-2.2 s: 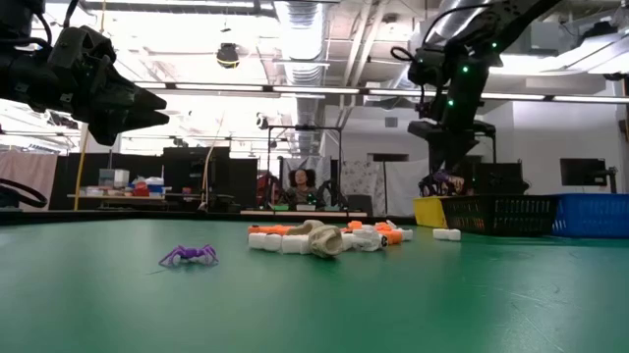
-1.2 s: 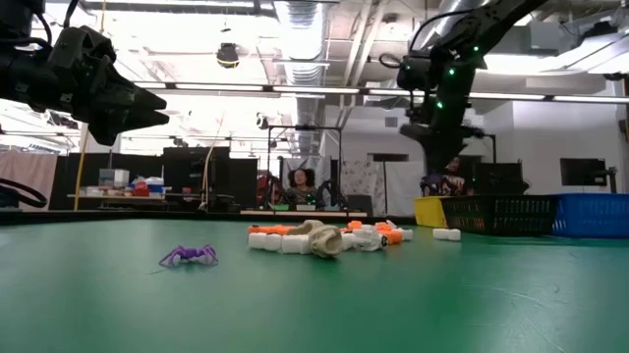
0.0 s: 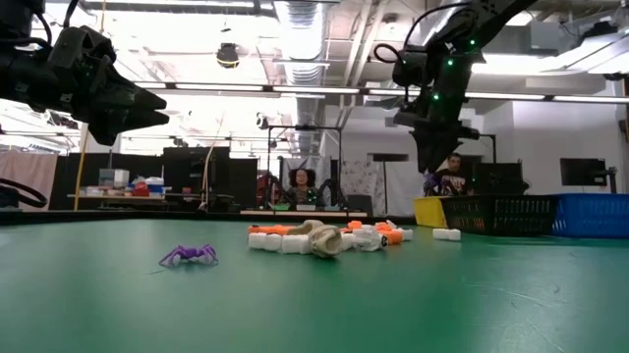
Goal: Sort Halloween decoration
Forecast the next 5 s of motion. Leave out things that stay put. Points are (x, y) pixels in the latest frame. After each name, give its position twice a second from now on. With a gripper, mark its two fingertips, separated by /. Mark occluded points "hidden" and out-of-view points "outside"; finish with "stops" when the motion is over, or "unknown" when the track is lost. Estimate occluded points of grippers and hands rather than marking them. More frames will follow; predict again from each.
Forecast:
robot's left gripper: (167, 117)/(166, 104) (167, 118)/(168, 106) (166, 121)/(169, 104) (183, 58)/(181, 33) (297, 53)/(298, 32) (383, 116)/(390, 103) (406, 126)/(417, 119) (403, 121)/(415, 118) (398, 129)/(409, 127) (400, 129)/(410, 125) (412, 133)/(420, 130)
robot's right gripper: (422, 174)/(432, 175) (432, 177)/(448, 178) (426, 174)/(447, 175) (412, 165)/(433, 169) (402, 147)/(424, 156) (416, 134)/(439, 144) (416, 134)/(439, 144) (410, 130)/(433, 142) (403, 125)/(424, 138) stops

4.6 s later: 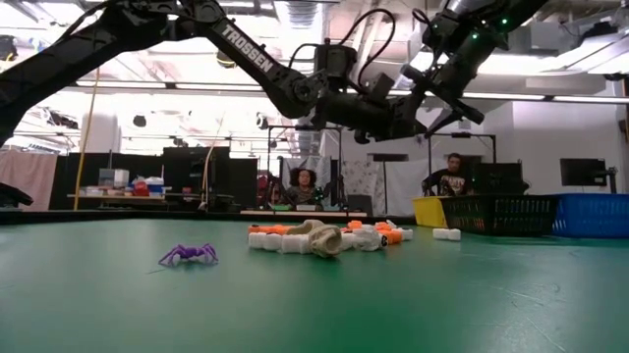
robot's left gripper: (400, 128)/(410, 125) (411, 132)/(417, 130) (421, 148)/(421, 148) (424, 148)/(424, 148) (415, 151)/(426, 148) (416, 143)/(429, 141) (424, 141)/(425, 141) (421, 146)/(421, 146) (423, 147)/(435, 144) (401, 127)/(405, 119) outside
robot's right gripper: (402, 124)/(422, 137) (401, 123)/(422, 137) (403, 126)/(424, 139) (415, 135)/(438, 144) (417, 136)/(439, 145) (412, 133)/(434, 143) (411, 133)/(433, 144) (417, 132)/(439, 140) (414, 131)/(436, 139) (426, 106)/(447, 117) (423, 64)/(438, 80)

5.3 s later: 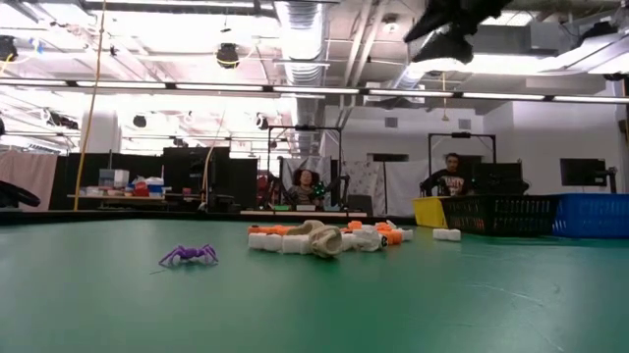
robot's left gripper: outside outside (175, 23)/(170, 1) (174, 28)/(169, 8) (154, 23)/outside (126, 7)/outside (125, 10)/outside (125, 11)/outside (125, 11)/outside (125, 11)/outside (127, 21)/outside
robot's right gripper: (402, 40)/(411, 61) (332, 22)/(333, 56) (241, 106)/(248, 132) (169, 166)/(187, 174) (183, 182)/(199, 188) (173, 269)/(194, 256) (177, 289)/(203, 273) (185, 285)/(197, 278) (206, 236)/(213, 234) (282, 154)/(282, 155) (389, 155)/(392, 155)

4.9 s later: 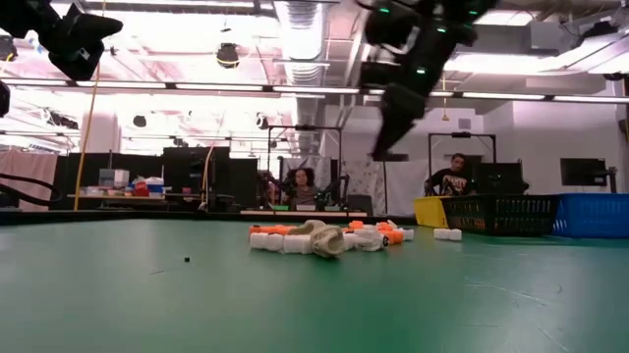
robot's left gripper: (124, 18)/outside outside outside outside (105, 60)/(74, 29) (109, 55)/(72, 31) (131, 70)/(99, 52) (135, 70)/(104, 51) (127, 65)/(92, 43) (130, 72)/(97, 51) (132, 76)/(99, 55)
robot's right gripper: (372, 157)/(373, 157) (435, 166)/(442, 166) (431, 191)/(447, 192) (364, 118)/(372, 131) (306, 104)/(313, 121) (281, 158)/(292, 170) (291, 175)/(301, 183) (289, 173)/(299, 180) (269, 205)/(280, 204) (286, 240)/(295, 233) (286, 256)/(294, 249)

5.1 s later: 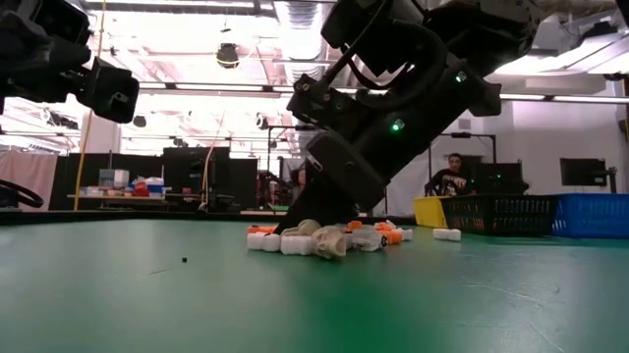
robot's left gripper: (132, 76)/(99, 55) (132, 76)/(99, 55) (131, 76)/(99, 54) (134, 78)/(104, 57) (136, 80)/(107, 59) (136, 80)/(106, 59) (158, 60)/(140, 34) (170, 84)/(162, 63) (167, 112)/(159, 94) stops
robot's right gripper: (288, 255)/(293, 251) (281, 223)/(282, 223) (340, 146)/(340, 146) (430, 155)/(431, 155) (439, 188)/(449, 188) (434, 181)/(449, 182) (437, 172)/(449, 171) (388, 143)/(394, 152) (420, 176)/(428, 180) (441, 206)/(452, 206) (444, 266)/(455, 262)

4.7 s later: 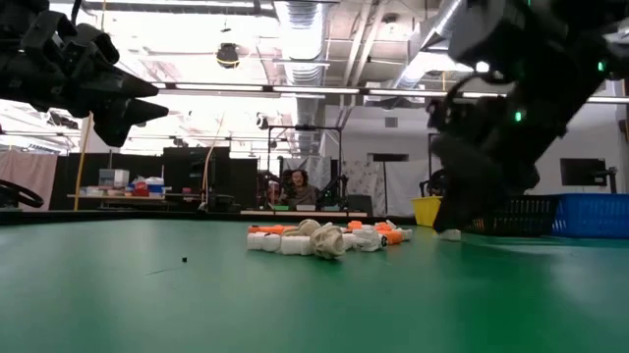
small white toy skull: (447, 234) (449, 234) (459, 170) (539, 148) (553, 167) hidden hidden hidden hidden hidden hidden
small white toy skull: (403, 234) (403, 234) (403, 234) (403, 234) (403, 234) (403, 234) (403, 234) (401, 233) (399, 230) (414, 213) (455, 172)
robot's right gripper: (434, 229)/(446, 228) (450, 262)/(454, 261) (449, 170)/(452, 170) (537, 147)/(541, 146) (551, 169)/(564, 165) (507, 189)/(540, 180) (405, 158)/(413, 159) (379, 236)/(383, 228) (385, 253)/(387, 250) (376, 204)/(376, 204) (427, 160)/(429, 161)

